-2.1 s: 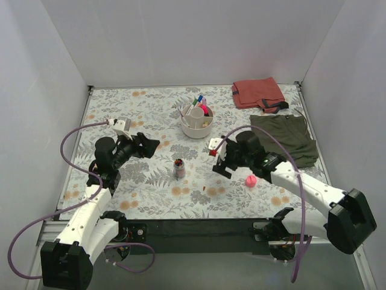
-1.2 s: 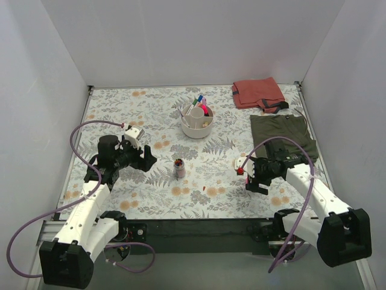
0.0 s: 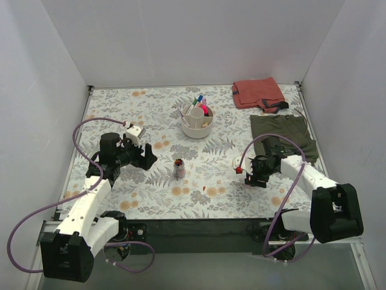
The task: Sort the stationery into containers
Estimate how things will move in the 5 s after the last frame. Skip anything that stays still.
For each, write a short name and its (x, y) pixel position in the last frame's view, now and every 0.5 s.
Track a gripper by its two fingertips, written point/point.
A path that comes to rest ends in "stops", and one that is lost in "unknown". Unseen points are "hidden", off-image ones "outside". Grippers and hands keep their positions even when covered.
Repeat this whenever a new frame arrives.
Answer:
clear tube of coloured crayons: (180, 169) (180, 169) (180, 169) (180, 169) (183, 164) (191, 156) (207, 150) (214, 152) (218, 153) hidden hidden
pink cap: (250, 181) (250, 181) (245, 144) (240, 136) (236, 130) (231, 127) (231, 126) (234, 125) (242, 124) (253, 122) (260, 123)
robot's left gripper: (144, 151)/(157, 158) (154, 152)/(166, 160) (165, 164)/(177, 174) (170, 166)/(183, 175) (179, 164)/(191, 175) (188, 161)/(201, 173) (206, 154)/(218, 164) (209, 155)/(221, 167) (219, 136)/(231, 147) (207, 153)/(221, 162) (207, 156)/(218, 163)
robot's right gripper: (251, 185)/(250, 172) (252, 182)/(251, 173) (245, 146)/(247, 137) (239, 139)/(242, 130) (237, 137)/(239, 128) (230, 130)/(233, 122) (230, 133)/(232, 125) (231, 133)/(233, 125) (238, 127)/(241, 119) (257, 124)/(262, 116) (260, 126)/(265, 119)

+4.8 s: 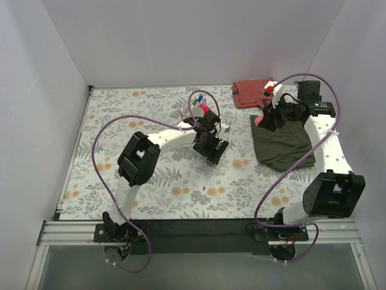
clear tube of coloured crayons: hidden hidden (214, 160) (217, 162) (220, 163) (223, 164) (225, 164) (226, 163) (227, 163) (217, 170) (203, 176)
pink cap: (259, 121) (262, 126) (261, 129) (257, 131) (256, 130) (259, 126) (262, 123) (263, 124) (264, 123) (270, 129) (259, 149)
robot's left gripper: (205, 156)/(218, 164) (209, 159)/(217, 165) (209, 166)/(216, 174) (208, 166)/(216, 173) (217, 158)/(225, 166) (223, 149)/(232, 160) (219, 160)/(227, 170) (221, 163)/(226, 169) (222, 163)/(227, 169) (217, 165)/(223, 173) (195, 178)/(201, 185)
robot's right gripper: (259, 124)/(264, 117) (260, 128)/(266, 121) (259, 135)/(264, 128) (255, 135)/(259, 128) (252, 136)/(256, 130) (253, 133)/(257, 127) (261, 126)/(266, 120) (261, 127)/(267, 122) (262, 126)/(268, 120) (268, 132)/(274, 127) (256, 150)/(259, 148)

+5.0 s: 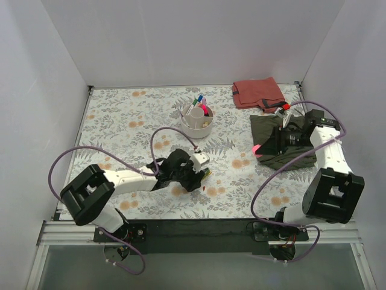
clear tube of coloured crayons: (202, 176) (198, 165) (200, 171) (200, 173) (200, 173) (199, 174) (198, 177) (198, 180) stops
pink cap: (258, 151) (232, 149) (219, 147) (211, 157) (207, 161) (205, 162) (204, 167) (204, 171) (206, 173) stops
robot's left gripper: (195, 177)/(201, 185) (195, 165)/(202, 173) (198, 171)/(203, 180) (197, 174)/(203, 182) (197, 174)/(203, 182) (197, 174)/(203, 182) (196, 176)/(201, 184) stops
robot's right gripper: (255, 151)/(258, 149) (232, 151)/(232, 147) (219, 152)/(218, 146) (211, 161)/(208, 153) (208, 166)/(205, 158) (206, 167)/(204, 159) (205, 173)/(202, 165) (205, 175)/(203, 169) (206, 176)/(207, 172) stops

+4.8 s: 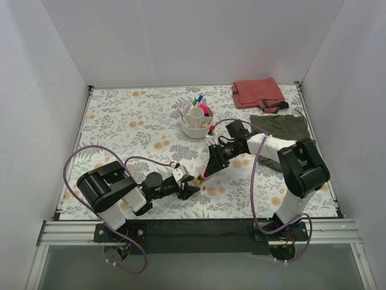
clear tube of coloured crayons: (198, 181) (197, 182) (197, 182) (197, 176) (197, 171) (197, 172) (198, 172) (197, 174) hidden hidden hidden
pink cap: (205, 175) (207, 175) (208, 176) (209, 170) (209, 165) (208, 165) (209, 166) (207, 169) hidden hidden hidden
robot's left gripper: (196, 178)/(201, 187) (197, 178)/(201, 188) (198, 179)/(202, 188) (196, 170)/(202, 180) (199, 164)/(205, 173) (199, 165)/(206, 174) (200, 165)/(207, 174) (200, 166)/(206, 175) (201, 170)/(207, 179) (195, 175)/(200, 184) (193, 175)/(198, 183)
robot's right gripper: (203, 175)/(206, 174) (204, 176)/(208, 177) (204, 177)/(209, 181) (201, 168)/(206, 173) (202, 162)/(207, 168) (202, 163)/(207, 168) (202, 163)/(207, 167) (202, 166)/(207, 169) (194, 172)/(199, 177) (210, 154)/(217, 152) (203, 143)/(201, 123)

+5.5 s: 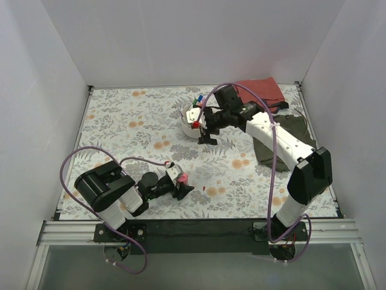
clear tube of coloured crayons: (183, 183) (182, 182) (183, 184) (186, 183) (191, 178) (196, 173) stops
pink cap: (183, 178) (182, 177) (183, 178) (185, 178) (190, 172) (197, 166) (197, 167) (197, 166) (196, 165) hidden hidden
robot's left gripper: (188, 176)/(195, 187) (189, 173)/(195, 186) (187, 177)/(192, 190) (187, 181)/(192, 191) (192, 176)/(197, 185) (198, 169)/(203, 179) (197, 171)/(204, 183) (197, 171)/(203, 180) stops
robot's right gripper: (197, 143)/(193, 123) (189, 166)/(179, 147) (186, 165)/(176, 148) (187, 165)/(178, 149) (195, 164)/(188, 147) (201, 156)/(196, 138) (206, 156)/(201, 138) (209, 159)/(204, 141) (202, 159)/(192, 145) (202, 170)/(189, 157) (200, 173)/(189, 163)

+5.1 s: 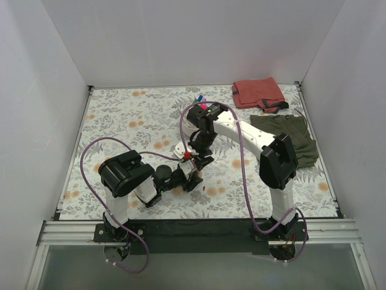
robot's right gripper: (198, 171)/(189, 162) (198, 174)/(192, 167) (196, 176)/(197, 167) (192, 170)/(197, 163) (200, 190)/(207, 173) (219, 163)/(216, 144) (208, 155)/(197, 138) (207, 168)/(192, 155) (204, 168)/(190, 156) (201, 169)/(190, 161) (199, 171)/(192, 164)

